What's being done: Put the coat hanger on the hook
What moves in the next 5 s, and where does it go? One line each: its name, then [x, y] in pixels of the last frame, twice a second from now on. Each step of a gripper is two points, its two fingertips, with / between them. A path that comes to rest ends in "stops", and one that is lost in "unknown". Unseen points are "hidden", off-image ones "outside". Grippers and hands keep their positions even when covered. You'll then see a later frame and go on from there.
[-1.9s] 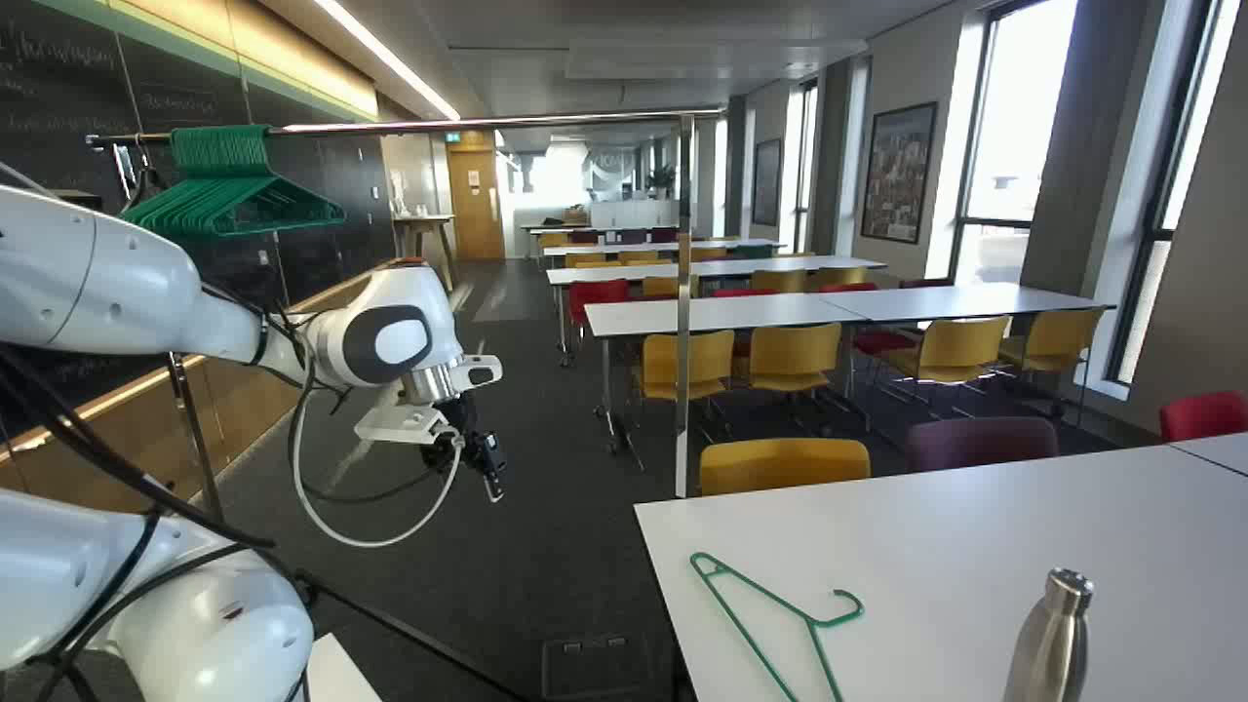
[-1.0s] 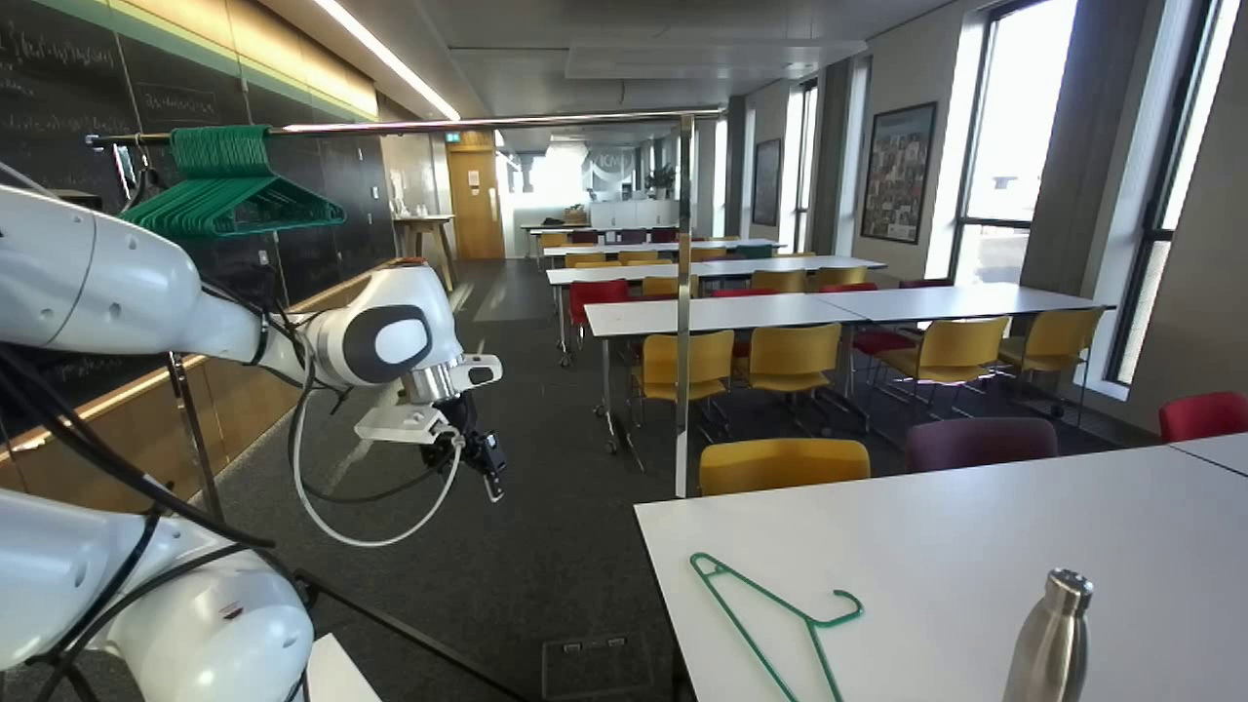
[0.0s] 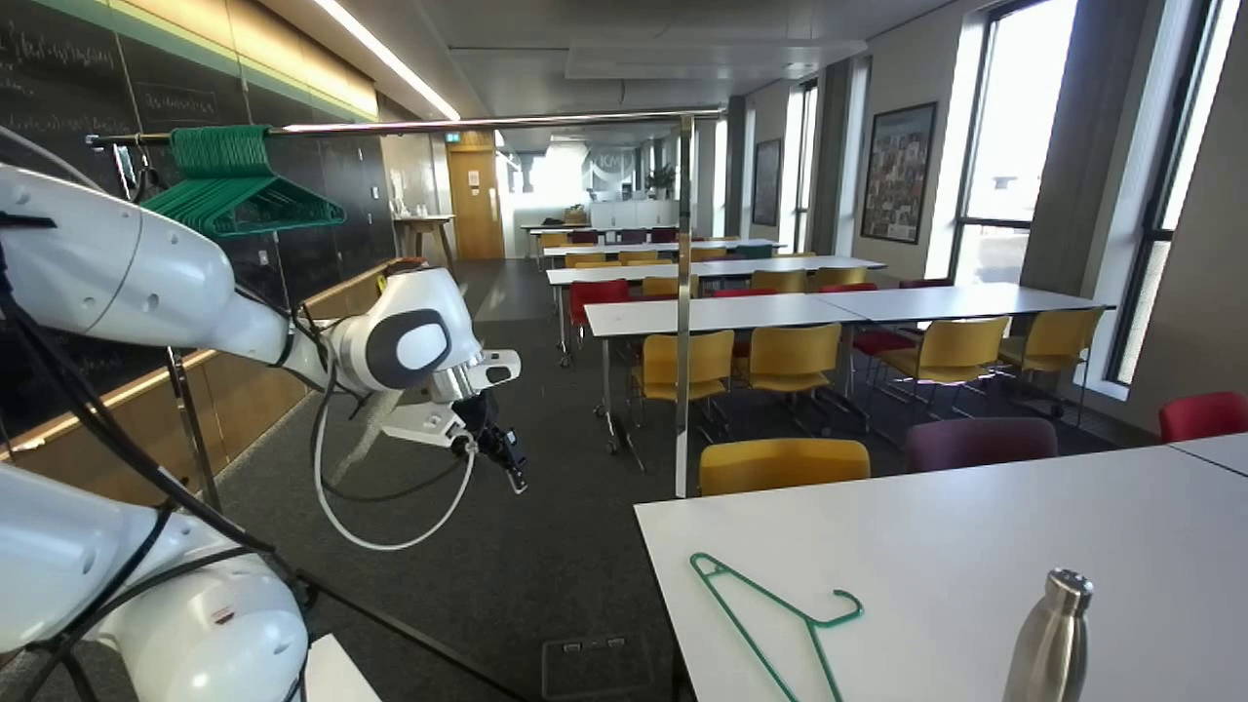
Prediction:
gripper: [523, 488]/[485, 479] [572, 513]/[550, 492] [599, 522]/[585, 495] [597, 527]/[587, 498] [617, 543]/[627, 509] [654, 556]/[679, 524] [677, 553]/[707, 524] [676, 555]/[706, 526] [673, 571]/[706, 544] [690, 595]/[728, 571] [713, 607]/[752, 584]

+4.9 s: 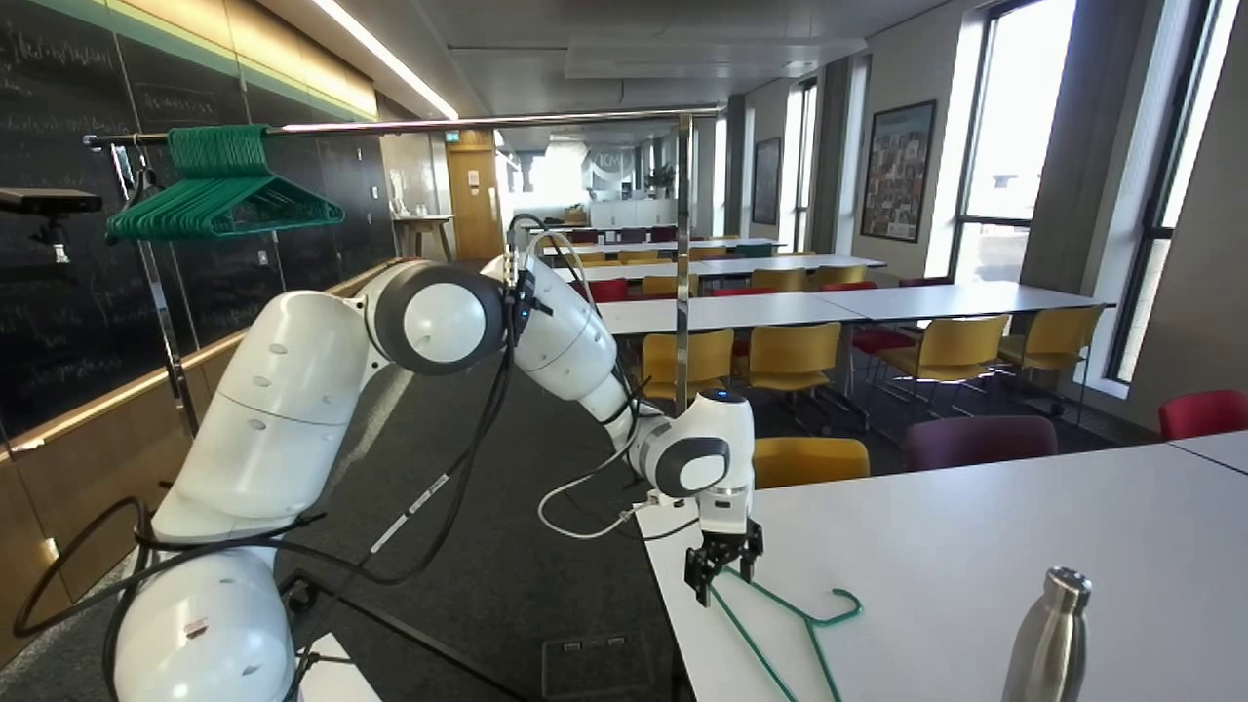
green coat hanger: [780, 640] [780, 640] [780, 640] [780, 640] [780, 640] [780, 640] [781, 640] [781, 640] [781, 636] [770, 600] [749, 537]
gripper: [708, 604]/[746, 581] [723, 614]/[761, 591] [722, 617]/[760, 594] [712, 634]/[750, 612] [711, 635]/[754, 617] [715, 640]/[759, 623] [734, 641]/[757, 632] [745, 637]/[749, 635] [746, 636]/[750, 634] [731, 601]/[735, 599] [711, 546]/[715, 542]

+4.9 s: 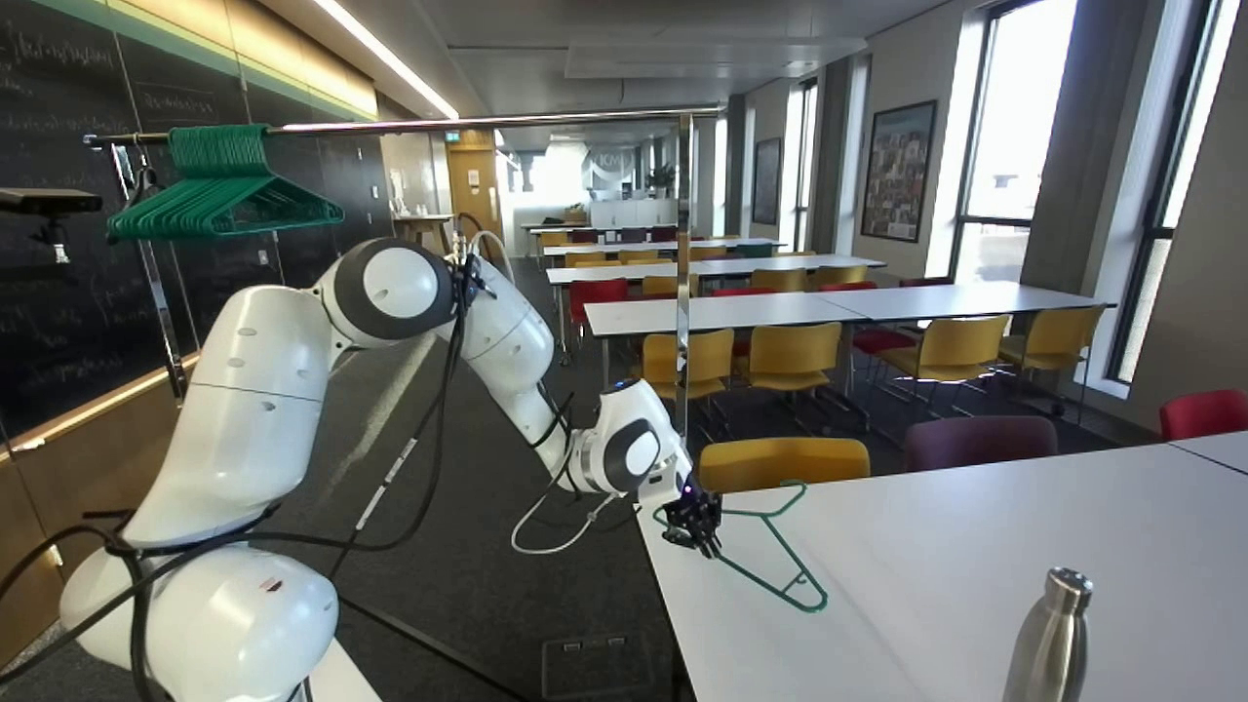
green coat hanger: [751, 544] [738, 494] [725, 445] [707, 408] [692, 383] [680, 366] [677, 363] [673, 337] [656, 217] [646, 136] [652, 108]
gripper: [713, 554]/[717, 551] [703, 503]/[705, 499] [691, 473]/[694, 469] [678, 442]/[681, 437] [665, 416]/[667, 412] [650, 396]/[652, 391] [648, 397]/[650, 393] [650, 384]/[652, 380] [639, 247]/[639, 242] [644, 169]/[642, 164] [662, 142]/[660, 138]

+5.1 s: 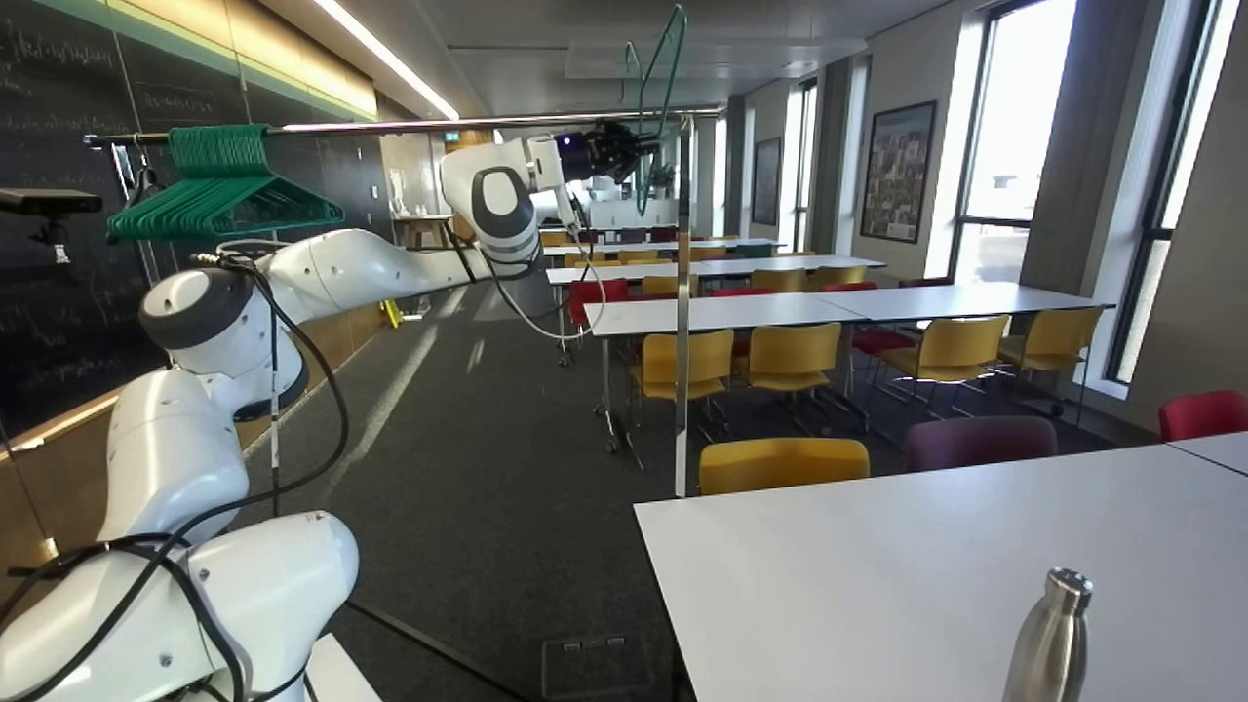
green coat hanger: [653, 105] [644, 122] [647, 133] [650, 145] [649, 159] [644, 177] [642, 188] [643, 191] [633, 191] [640, 189] [628, 191]
gripper: [660, 141]/[658, 137] [647, 151]/[646, 148] [653, 168]/[651, 165] [656, 170]/[654, 167] [655, 190]/[654, 186] [652, 199]/[648, 188] [613, 192]/[597, 161] [558, 229]/[544, 186] [539, 283]/[539, 236] [539, 315]/[555, 273] [533, 376]/[566, 345]

